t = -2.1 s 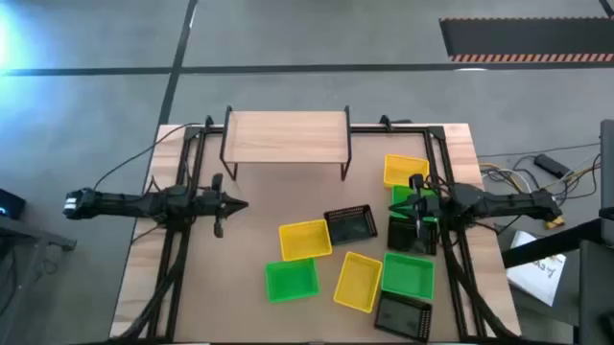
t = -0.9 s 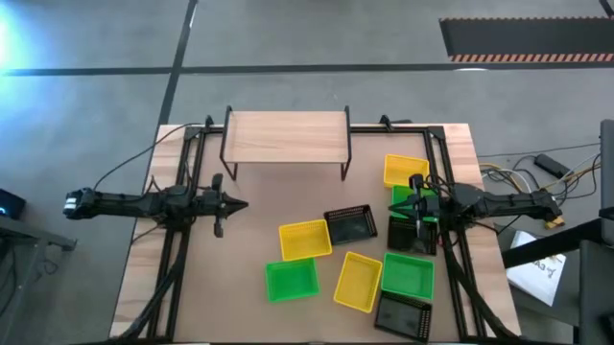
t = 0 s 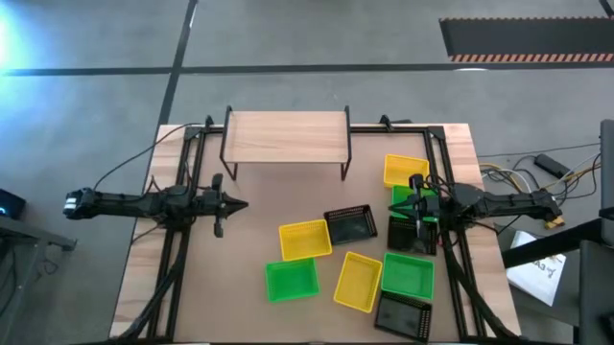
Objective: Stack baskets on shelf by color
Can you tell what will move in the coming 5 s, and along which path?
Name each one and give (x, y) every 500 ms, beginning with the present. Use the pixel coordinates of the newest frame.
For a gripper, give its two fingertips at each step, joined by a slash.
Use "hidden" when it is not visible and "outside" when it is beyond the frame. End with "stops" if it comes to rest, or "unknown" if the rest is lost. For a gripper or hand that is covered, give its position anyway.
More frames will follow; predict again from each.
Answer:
yellow basket: (305, 240) (305, 240) (305, 240) (305, 240) (305, 240) (305, 239) (294, 239) (271, 231) (273, 215) (284, 204) (290, 198)
robot's right gripper: (386, 210)/(386, 210) (389, 207)/(389, 207) (374, 216)/(374, 216) (333, 254)/(330, 244) (328, 245)/(322, 238) (334, 243)/(325, 238) (325, 251)/(319, 247) (287, 239)/(287, 239) (294, 223)/(294, 220) (311, 217)/(303, 210) (302, 219)/(301, 217)

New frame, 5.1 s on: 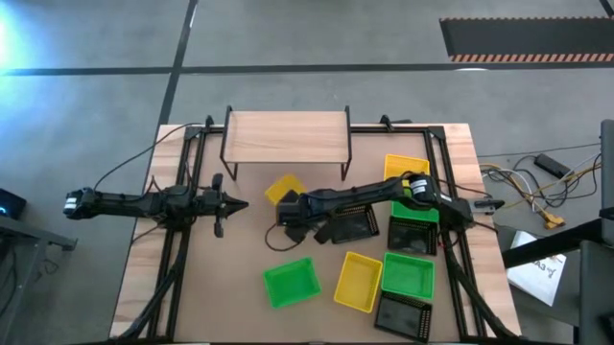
yellow basket: (291, 197) (294, 162) (331, 130) stops
black basket: (352, 223) (352, 223) (352, 223) (352, 223) (352, 223) (352, 223) (352, 223) (341, 222) (311, 187) (285, 137) (293, 129)
robot's right gripper: (300, 218)/(299, 218) (293, 182)/(293, 182) (319, 147)/(319, 147) (322, 147)/(323, 142) (318, 159)/(320, 151) (325, 221)/(327, 217) (324, 226)/(333, 218) (330, 235)/(333, 231) (288, 236)/(288, 236) (285, 157)/(285, 157) (290, 144)/(291, 142)

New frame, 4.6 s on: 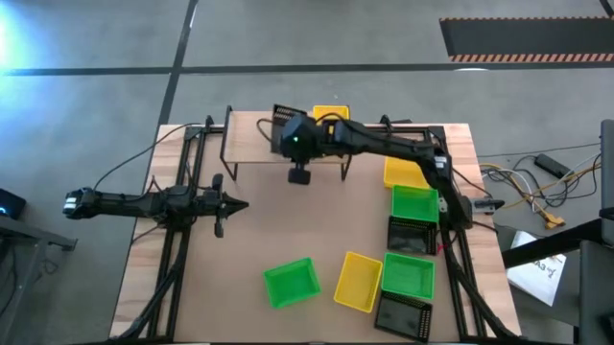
green basket: (292, 283) (292, 283) (292, 283) (292, 283) (292, 283) (292, 283) (292, 283) (292, 283) (291, 277) (278, 231) (252, 149)
robot's left gripper: (248, 205)/(248, 205) (248, 205)/(248, 205) (248, 205)/(248, 205) (248, 205)/(249, 205) (247, 202)/(247, 202) (237, 202)/(237, 202) (263, 256)/(262, 258) (274, 287)/(265, 296) (276, 291)/(272, 294) (264, 265)/(264, 265) (253, 160)/(253, 160)
robot's right gripper: (287, 151)/(287, 151) (290, 145)/(291, 142) (287, 155)/(287, 149) (309, 235)/(309, 233) (337, 257)/(338, 255) (342, 257)/(342, 256) (344, 263)/(344, 262) (341, 266)/(341, 264) (340, 273)/(340, 272) (339, 280)/(339, 278) (337, 277)/(337, 276)

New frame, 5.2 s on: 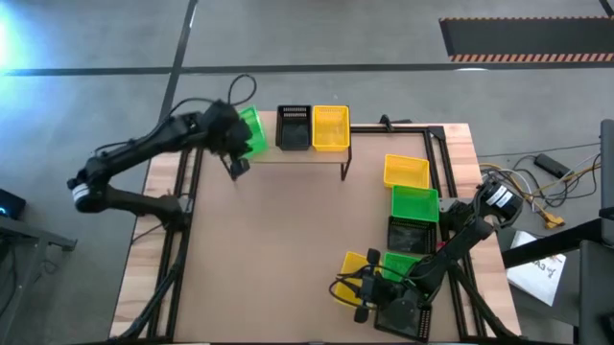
green basket: (248, 133) (253, 129) (252, 130) (252, 130) (255, 130) (263, 129) stops
yellow basket: (358, 282) (358, 282) (358, 282) (358, 282) (358, 282) (358, 282) (358, 282) (358, 282) (358, 282) (343, 217) (328, 153)
robot's left gripper: (252, 147)/(252, 147) (257, 148)/(257, 148) (257, 142)/(258, 148) (232, 119)/(235, 123) (236, 124)/(236, 124) (242, 120)/(242, 120) (233, 119)/(233, 120) (255, 190)/(255, 190) (276, 242)/(276, 242) (275, 252)/(275, 252) (275, 243)/(275, 243)
robot's right gripper: (337, 277)/(337, 275) (336, 276)/(337, 275) (336, 276)/(337, 275) (336, 276)/(337, 275) (336, 276)/(337, 275) (336, 277)/(337, 275) (345, 292)/(345, 291) (349, 329)/(349, 324) (348, 314)/(350, 304) (352, 297)/(352, 297) (324, 185)/(324, 184)

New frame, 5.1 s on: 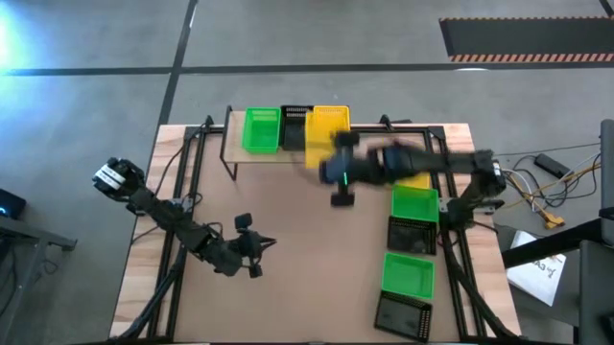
yellow basket: (325, 140) (333, 118) (332, 127) stops
black basket: (413, 236) (413, 236) (413, 236) (413, 236) (413, 236) (411, 235) (368, 234) (317, 187) (287, 125) (295, 121) (296, 127)
green basket: (414, 204) (414, 204) (414, 204) (414, 204) (414, 204) (414, 204) (412, 193) (411, 185) stops
yellow basket: (406, 172) (406, 172) (406, 172) (406, 172) (406, 172) (406, 172) (405, 161) (405, 153) stops
robot's left gripper: (277, 242)/(277, 242) (285, 235)/(285, 236) (286, 233)/(286, 234) (286, 233)/(286, 234) (287, 225)/(287, 225) (284, 224)/(284, 224) (284, 224)/(284, 224) (279, 224)/(279, 225) stops
robot's right gripper: (325, 164)/(325, 164) (333, 135)/(333, 135) (331, 140)/(332, 132) (357, 173)/(358, 167) (392, 233)/(398, 229) (380, 242)/(391, 238) (359, 254)/(359, 254) (298, 216)/(298, 216) (301, 142)/(301, 142) (305, 138)/(305, 138) (306, 142)/(306, 133)

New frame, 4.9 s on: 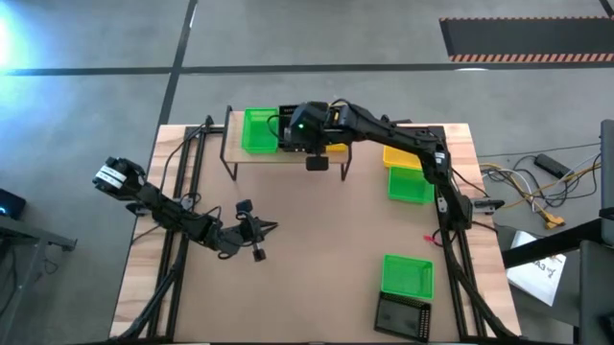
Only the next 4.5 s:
green basket: (411, 185) (411, 185) (411, 185) (411, 185) (411, 185) (409, 184) (369, 210) (305, 234) (283, 231) (283, 231)
robot's left gripper: (279, 225)/(279, 225) (279, 225)/(279, 225) (280, 225)/(280, 225) (279, 225)/(279, 225) (279, 224)/(279, 225) (280, 224)/(280, 224) (283, 236)/(283, 236) (284, 264)/(284, 264) (269, 280)/(269, 280) (278, 261)/(277, 270)
robot's right gripper: (307, 141)/(307, 134) (302, 139)/(303, 132) (296, 136)/(296, 135) (351, 157)/(351, 157) (388, 188)/(396, 185) (383, 189)/(391, 185) (364, 230)/(364, 229) (312, 258)/(312, 258) (313, 262)/(315, 252) (339, 292)/(343, 283)

